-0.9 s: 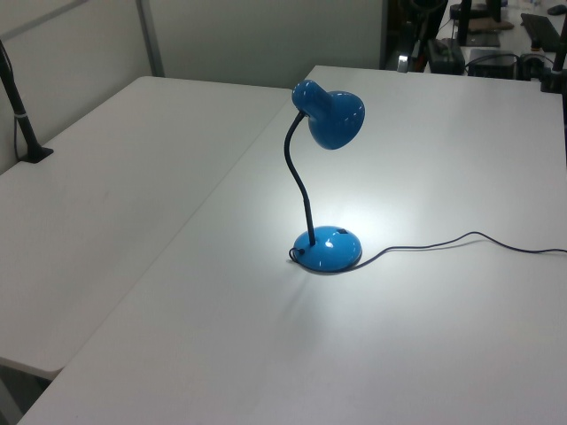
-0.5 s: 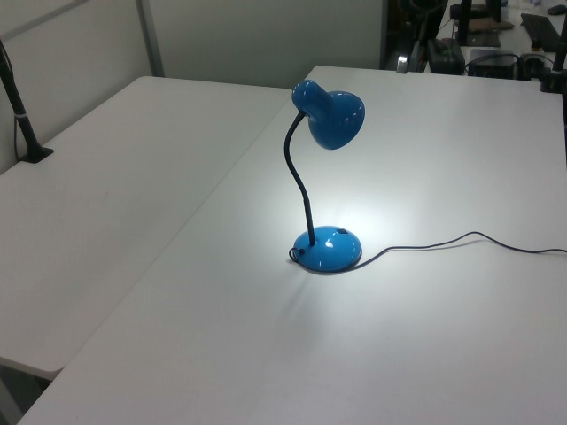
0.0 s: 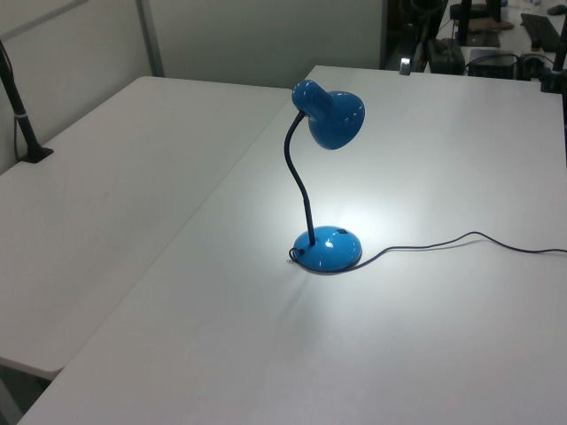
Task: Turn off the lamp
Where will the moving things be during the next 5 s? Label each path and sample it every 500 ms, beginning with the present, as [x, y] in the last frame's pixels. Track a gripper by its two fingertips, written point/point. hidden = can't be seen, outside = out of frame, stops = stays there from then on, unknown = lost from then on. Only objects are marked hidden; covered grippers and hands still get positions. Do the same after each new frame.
robot gripper: [405, 73]/[415, 70] [431, 80]/[420, 71] [431, 115]/[422, 104] [408, 156]/[407, 148] [384, 187]/[385, 183] [363, 210]/[366, 207] [352, 220]/[355, 218] [349, 220]/[351, 218] [345, 223]/[348, 220] [342, 226]/[345, 224] [342, 229]/[345, 226]

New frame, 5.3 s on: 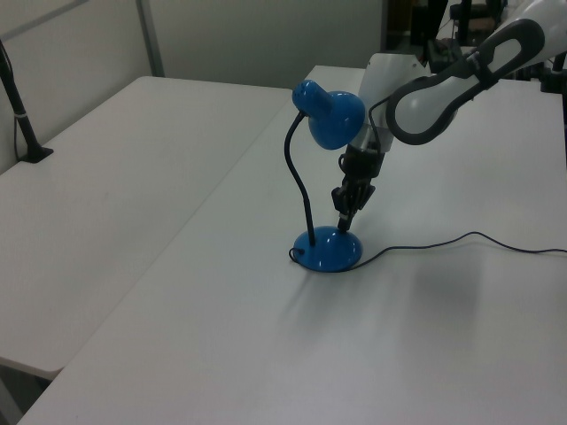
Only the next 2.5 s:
robot gripper: [342, 230]/[345, 228] [342, 231]/[346, 228] [351, 231]/[354, 228] [385, 204]/[391, 201] [405, 134]/[419, 124] [411, 69]/[421, 70]

